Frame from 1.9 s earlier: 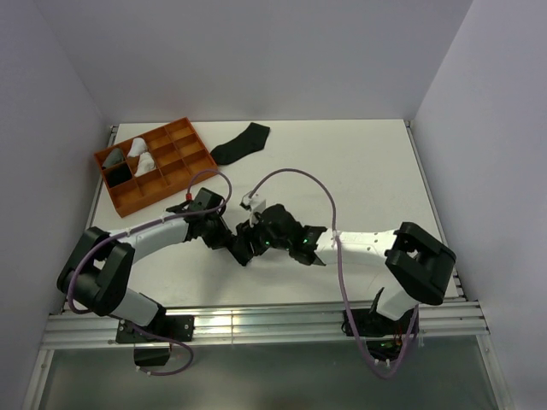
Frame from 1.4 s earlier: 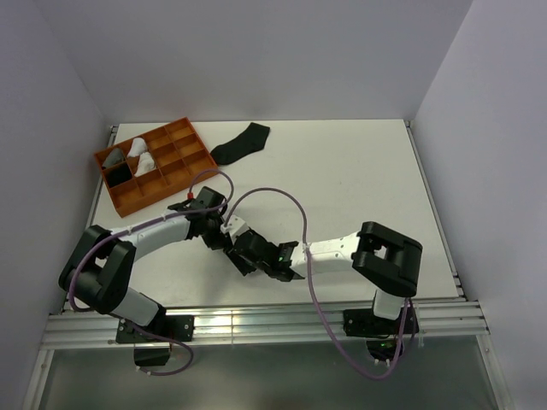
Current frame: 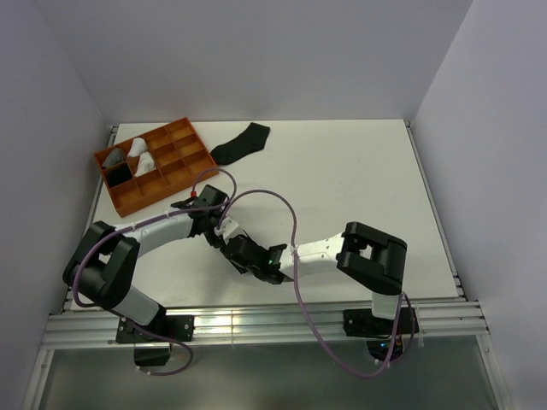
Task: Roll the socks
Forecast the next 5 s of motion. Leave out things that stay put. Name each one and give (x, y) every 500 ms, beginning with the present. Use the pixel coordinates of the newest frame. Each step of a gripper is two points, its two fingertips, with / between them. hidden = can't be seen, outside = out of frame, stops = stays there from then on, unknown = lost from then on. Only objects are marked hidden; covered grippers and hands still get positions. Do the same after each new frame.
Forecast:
rolled black sock: (233, 257) (238, 246) (238, 245) (240, 249) (242, 249) (243, 246) (246, 241) (238, 235) (196, 209) (164, 197) (132, 184)
robot's left gripper: (231, 244)/(236, 241) (225, 242)/(238, 234) (210, 237)/(222, 222) (226, 256)/(236, 244) (236, 253)/(245, 242) (239, 251)/(247, 240) (245, 244)/(249, 238) (235, 238)/(241, 233) (184, 201)/(191, 196) (123, 181)/(129, 177) (114, 172)/(122, 171)
robot's right gripper: (237, 257)/(244, 250) (241, 248)/(241, 248) (240, 250)/(241, 250) (242, 253)/(243, 253) (243, 252)/(244, 253) (245, 250)/(245, 251) (247, 244)/(249, 247) (256, 239)/(269, 240) (279, 227)/(294, 223) (282, 226)/(297, 221) (278, 230)/(293, 222)

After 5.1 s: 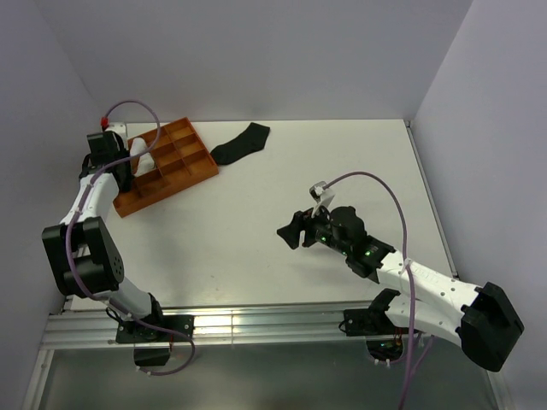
rolled black sock: (125, 181) (125, 190) stops
robot's left gripper: (118, 173)/(126, 173) (123, 186)/(130, 186) (125, 189)/(132, 189) (123, 192)/(130, 193) (124, 193)/(131, 194) (124, 194)/(131, 195) (126, 196)/(132, 197) (126, 196)/(133, 197) (124, 194)/(133, 196) (120, 195)/(135, 197) (113, 185)/(128, 186)

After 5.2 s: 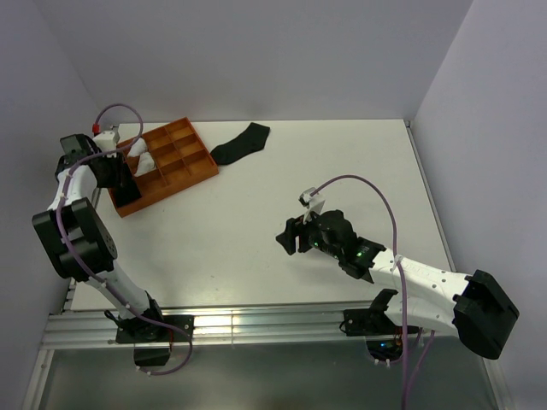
long black sock: (242, 144) (242, 144) (242, 144) (242, 144) (242, 144) (242, 145) (243, 145) (261, 163) (273, 201) (270, 220) (270, 219)
robot's left gripper: (117, 181)/(126, 182) (127, 190)/(131, 189) (124, 189)/(134, 188) (127, 146)/(142, 142) (221, 144)/(234, 143) (229, 146)/(240, 144) (220, 153)/(230, 152) (232, 163)/(241, 162) (249, 221)/(266, 225) (243, 214)/(260, 211) (241, 225)/(255, 221)
robot's right gripper: (277, 237)/(292, 229) (277, 239)/(291, 230) (277, 239)/(292, 230) (289, 216)/(305, 211) (297, 218)/(312, 216) (296, 223)/(311, 221) (295, 227)/(309, 224) (295, 228)/(310, 225) (304, 222)/(319, 220) (308, 226)/(323, 223) (304, 228)/(317, 226)

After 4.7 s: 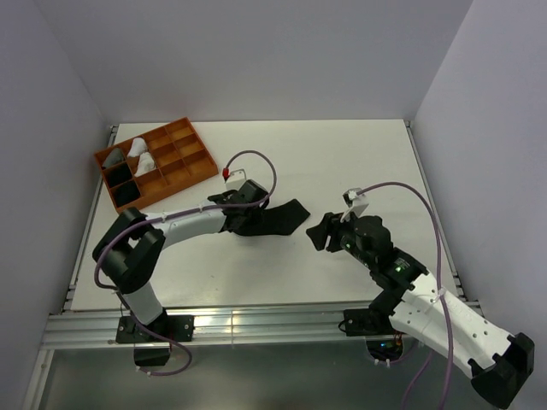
long black sock: (270, 220) (271, 217) (272, 214) (273, 213) (273, 212) (273, 210) (263, 226) (259, 227) stops
robot's left gripper: (241, 221)/(256, 217) (242, 224)/(255, 221) (243, 216)/(256, 215) (249, 197)/(263, 199) (261, 183)/(279, 187) (292, 207)/(306, 210) (278, 227)/(293, 233) (283, 233)/(300, 242) (280, 237)/(293, 243) (285, 240)/(285, 240) (282, 239)/(282, 239)
robot's right gripper: (308, 230)/(323, 227) (293, 213)/(303, 213) (290, 221)/(298, 221) (283, 242)/(291, 244) (313, 222)/(322, 224) (327, 229)/(337, 232) (327, 234)/(337, 237) (328, 233)/(338, 235) (329, 234)/(339, 237) (329, 233)/(338, 236) (319, 232)/(329, 235)

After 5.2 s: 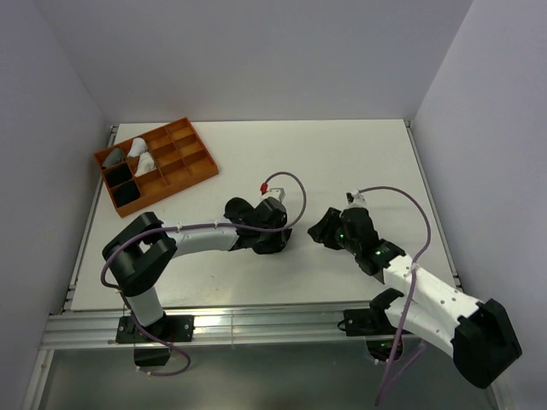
long black sock: (256, 229) (258, 231) (259, 231) (259, 231) (260, 232) (260, 232) (260, 232) (255, 233) (249, 234) stops
robot's left gripper: (284, 240)/(284, 240) (283, 246)/(283, 246) (285, 245)/(285, 245) (286, 245)/(286, 245) (285, 245)/(296, 247) (286, 243)/(296, 248) (283, 248)/(287, 250) (284, 249)/(285, 249) (273, 248)/(273, 248) (273, 250)/(273, 250) (271, 252)/(271, 252)
robot's right gripper: (309, 230)/(319, 233) (294, 229)/(303, 234) (284, 236)/(294, 241) (287, 235)/(290, 237) (291, 237)/(291, 237) (290, 238)/(290, 238) (289, 239)/(289, 239) (284, 236)/(286, 237) (283, 221)/(289, 225) (282, 237)/(288, 242) (277, 242)/(281, 245)

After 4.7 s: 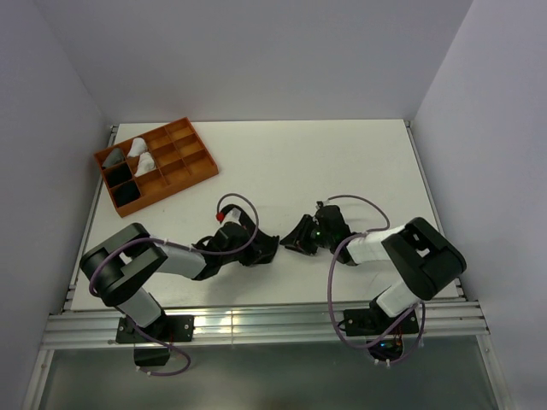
robot's left gripper: (271, 252)/(271, 251) (270, 252)/(270, 252) (270, 252)/(270, 252) (269, 253)/(270, 251) (264, 252)/(278, 250) (269, 250)/(281, 254) (269, 250)/(281, 255) (266, 252)/(271, 254) (264, 252)/(264, 252) (264, 256)/(264, 256) (258, 258)/(258, 258)
robot's right gripper: (281, 241)/(286, 245) (274, 242)/(278, 245) (269, 241)/(274, 244) (271, 243)/(271, 243) (273, 241)/(273, 241) (274, 242)/(274, 242) (274, 242)/(274, 242) (273, 243)/(273, 243) (273, 240)/(276, 241) (276, 226)/(282, 230) (270, 245)/(277, 248)

